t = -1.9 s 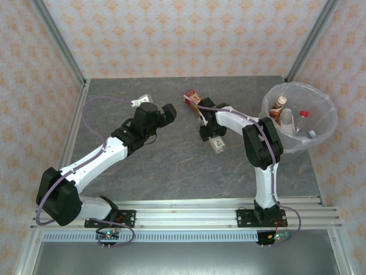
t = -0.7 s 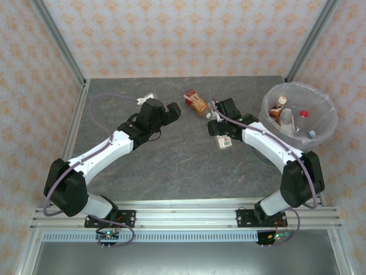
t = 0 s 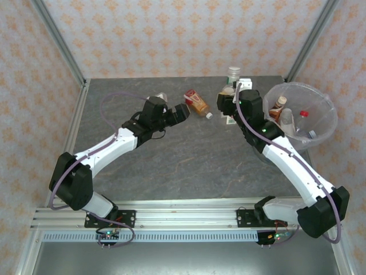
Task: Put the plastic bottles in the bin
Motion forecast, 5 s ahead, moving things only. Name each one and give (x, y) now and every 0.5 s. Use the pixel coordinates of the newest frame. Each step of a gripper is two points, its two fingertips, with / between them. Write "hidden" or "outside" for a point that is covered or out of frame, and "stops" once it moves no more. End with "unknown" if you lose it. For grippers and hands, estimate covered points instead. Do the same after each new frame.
clear bottle with white label: (230, 98) (270, 83) (303, 86) (311, 98) hidden hidden (300, 124) stops
robot's left gripper: (170, 118)/(186, 110) (174, 117)/(191, 111) (187, 111)/(205, 110) (187, 115)/(204, 113) (185, 115)/(203, 113) (181, 119)/(199, 116) (165, 124)/(183, 116) (155, 137)/(175, 130) (143, 141)/(162, 134) (146, 137)/(165, 132) (145, 137)/(165, 132)
robot's right gripper: (223, 95)/(235, 95) (259, 77)/(273, 80) (296, 75)/(311, 80) (306, 94)/(321, 98) (307, 106)/(330, 113) (281, 91)/(306, 99) (220, 87)/(242, 87) (197, 99)/(216, 95) (190, 102)/(207, 96) (187, 102)/(202, 97) (190, 108)/(202, 104)

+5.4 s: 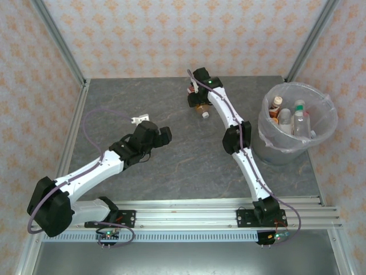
amber bottle with red label: (198, 101) (200, 97) (206, 93) (220, 98) (248, 91) (276, 84) (289, 86) (293, 93) (294, 100) (292, 105) (293, 106)
robot's left gripper: (146, 136)/(166, 131) (148, 136)/(168, 131) (149, 136)/(169, 131) (154, 136)/(173, 132) (162, 131)/(181, 126) (166, 132)/(184, 126) (166, 129)/(185, 125) (166, 130)/(184, 126) (164, 132)/(183, 128) (164, 132)/(182, 128) (149, 124)/(169, 119)
robot's right gripper: (192, 104)/(202, 101) (193, 101)/(203, 97) (198, 93)/(209, 89) (210, 105)/(222, 101) (221, 100)/(235, 97) (265, 77)/(280, 81) (299, 81)/(310, 94) (309, 84)/(309, 102) (312, 85)/(308, 109) (327, 87)/(335, 112) (276, 77)/(301, 87)

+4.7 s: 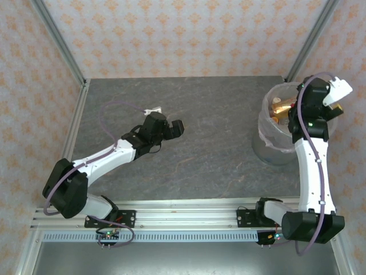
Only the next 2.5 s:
clear bottle with white label: hidden hidden (302, 124) (303, 124) (310, 124) (318, 125)
amber bottle with red label: (292, 105) (293, 106) (294, 106) (295, 106) (300, 106) (308, 107)
bin with translucent liner: (296, 121) (296, 121) (296, 121) (298, 121) (304, 121) (313, 122)
robot's left gripper: (161, 129)/(180, 125) (132, 119)/(153, 113) (97, 124)/(118, 116) (102, 132)/(122, 127) (108, 133)/(128, 131) (104, 129)/(125, 125)
robot's right gripper: (318, 83)/(336, 104) (242, 87)/(265, 87) (226, 117)/(245, 114) (226, 130)/(245, 128) (233, 129)/(252, 128) (240, 130)/(259, 132)

